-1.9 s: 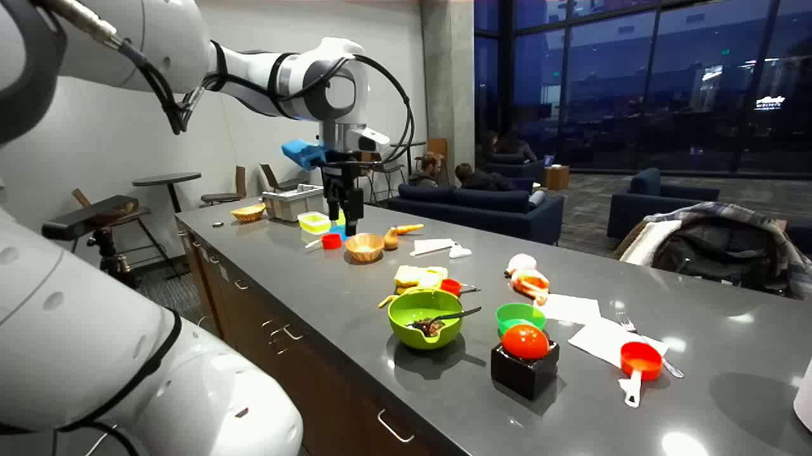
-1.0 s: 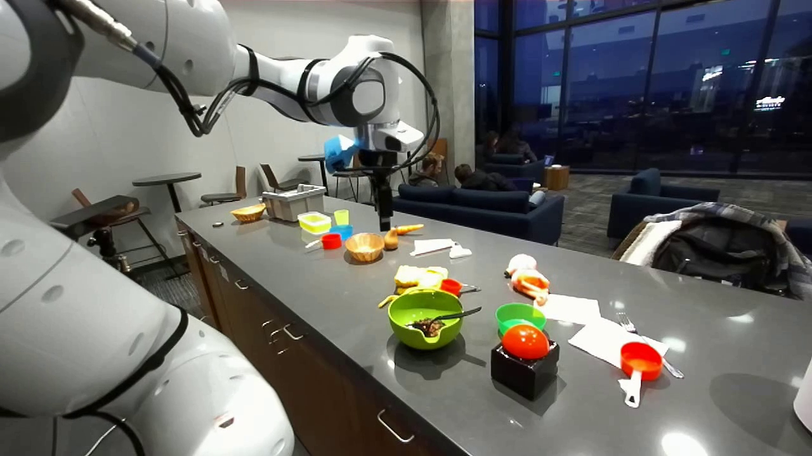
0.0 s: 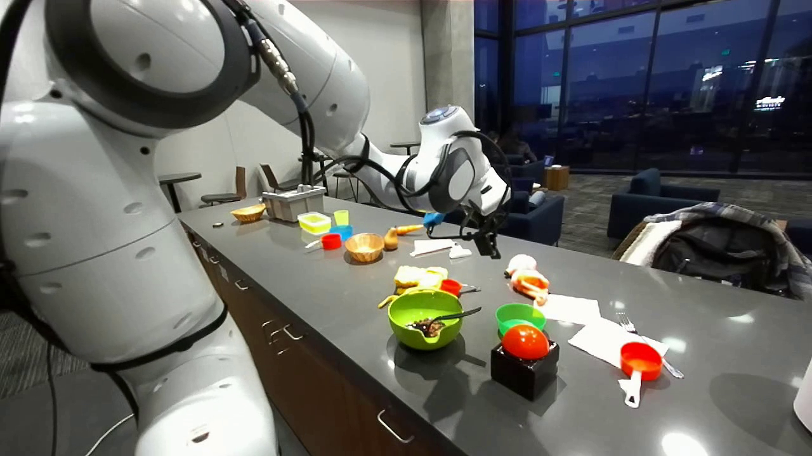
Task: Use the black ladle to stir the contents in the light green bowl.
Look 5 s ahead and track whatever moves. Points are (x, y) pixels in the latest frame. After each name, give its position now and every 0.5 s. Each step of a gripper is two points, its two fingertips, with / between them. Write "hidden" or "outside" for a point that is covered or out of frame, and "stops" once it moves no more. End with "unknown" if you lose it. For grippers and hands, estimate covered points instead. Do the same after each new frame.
gripper: (497, 257)/(502, 228) (546, 261)/(555, 228) (503, 247)/(526, 221) (446, 241)/(478, 230) (433, 242)/(465, 237) (429, 241)/(461, 236) (434, 252)/(465, 246) (439, 284)/(462, 279) (439, 304)/(458, 299) (446, 309)/(462, 305) (457, 310)/(471, 307)

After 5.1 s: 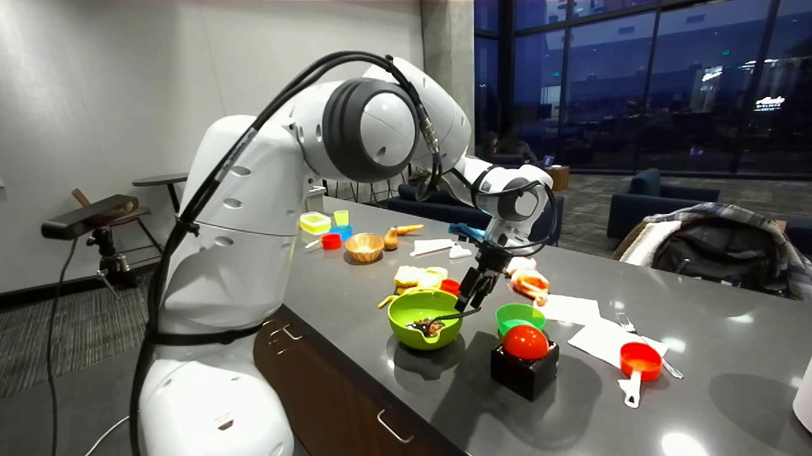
gripper: (459, 311)/(473, 307) (467, 314)/(482, 310) (471, 321)/(491, 316) (466, 326)/(490, 319) (460, 321)/(486, 314) (457, 322)/(484, 315) (464, 333)/(489, 325) (471, 327)/(492, 317) (470, 320)/(489, 309) (474, 321)/(484, 315) (475, 320)/(476, 319)

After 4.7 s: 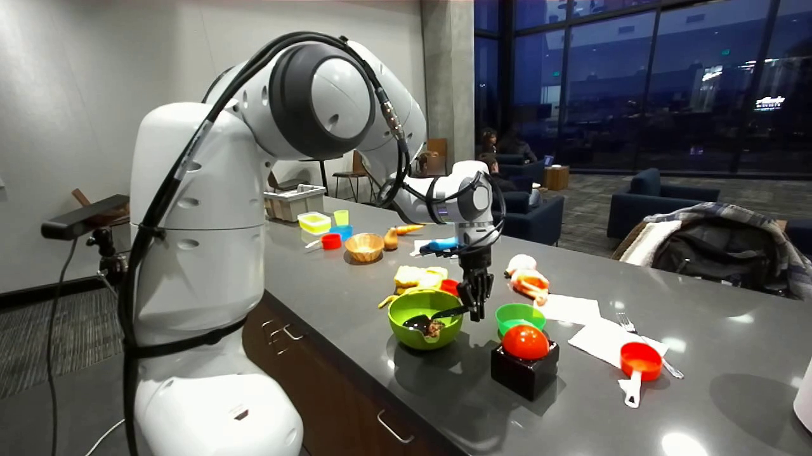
black ladle: (438, 317) (434, 313) (432, 311) (429, 311) (427, 312) (436, 307) (446, 303) (453, 307) (454, 312) (445, 315) (432, 311)
gripper: (476, 321)/(481, 318) (474, 317)/(474, 317) (470, 308)/(471, 308) (467, 304)/(468, 304) (466, 302)/(466, 302) (474, 293)/(475, 292) (487, 287)/(488, 287) (495, 292)/(495, 292) (501, 305)/(501, 305) (487, 309)/(488, 309) (471, 306)/(471, 306)

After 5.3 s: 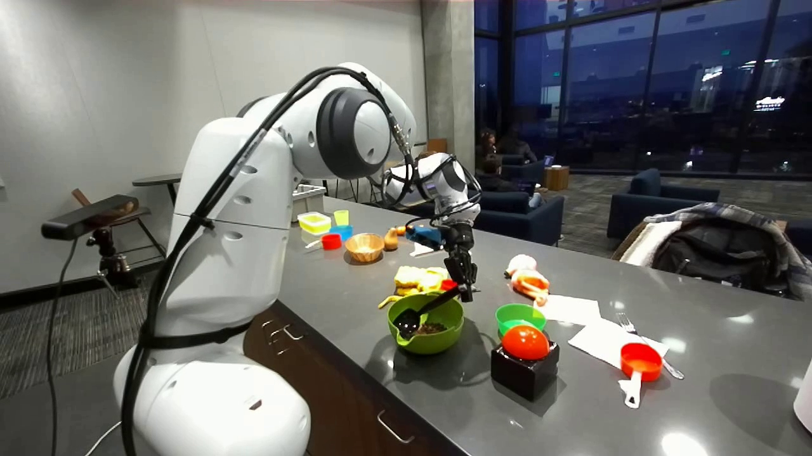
black ladle: (428, 308) (430, 305) (440, 302) (453, 306) (462, 311) (459, 316) (447, 317) (431, 316) (428, 313) (428, 313) (438, 327)
gripper: (468, 302)/(468, 302) (470, 298)/(470, 298) (480, 295)/(480, 295) (497, 298)/(497, 298) (510, 305)/(510, 306) (507, 313)/(508, 313) (487, 320)/(488, 320) (473, 316)/(473, 317) (469, 309)/(470, 309) (469, 307)/(471, 307) (466, 301)/(476, 303)

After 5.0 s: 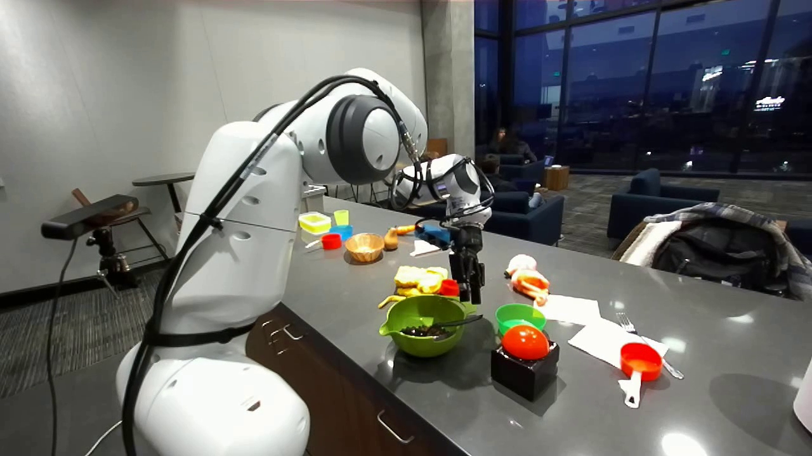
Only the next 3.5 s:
gripper: (466, 301)/(476, 303) (473, 281)/(490, 283) (485, 271)/(492, 269) (506, 266)/(497, 261) (520, 270)/(495, 266) (541, 266)/(504, 265) (558, 244)/(516, 248) (568, 218)/(523, 223)

